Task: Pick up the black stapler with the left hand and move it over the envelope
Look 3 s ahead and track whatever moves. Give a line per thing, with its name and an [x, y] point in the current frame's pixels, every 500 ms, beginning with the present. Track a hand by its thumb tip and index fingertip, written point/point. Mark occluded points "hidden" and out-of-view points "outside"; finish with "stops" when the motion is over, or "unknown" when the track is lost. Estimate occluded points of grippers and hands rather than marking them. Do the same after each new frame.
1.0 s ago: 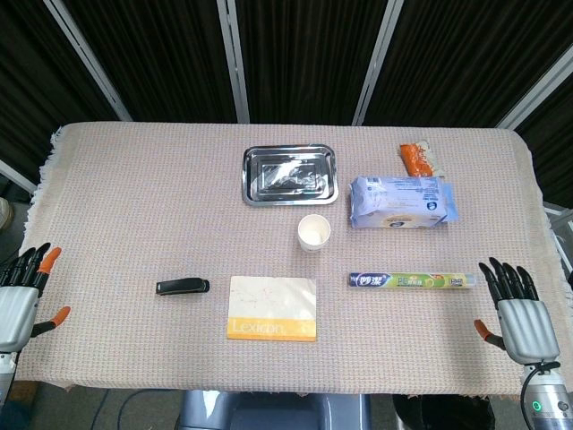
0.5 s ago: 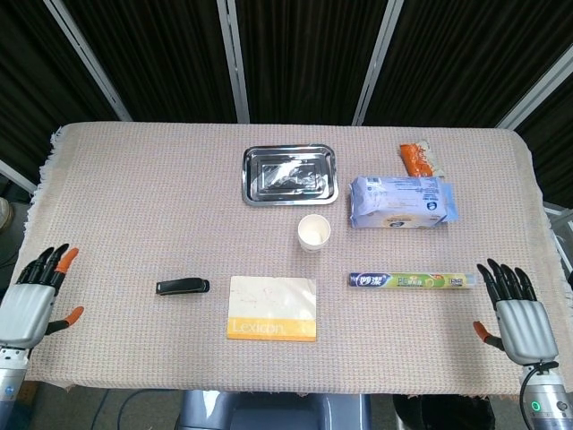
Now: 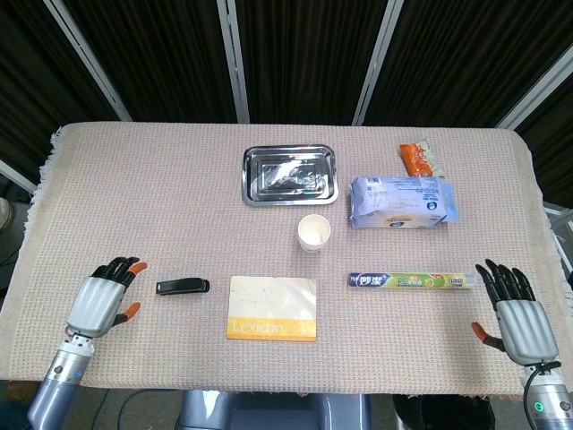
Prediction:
black stapler: [183, 286] [183, 286] [191, 286] [224, 290] [257, 296] [274, 301] [274, 301]
left hand: [139, 305]/[146, 265] [163, 300]/[172, 269] [184, 294]/[189, 277] [214, 299]/[220, 282] [249, 305]/[260, 285] [264, 312]/[282, 281] [252, 315]/[278, 269]
right hand: [474, 323]/[476, 265] [475, 324]/[480, 265] [474, 325]/[478, 266] [474, 326]/[477, 267] [480, 325]/[486, 266] [484, 325]/[492, 265] [486, 323]/[495, 264]

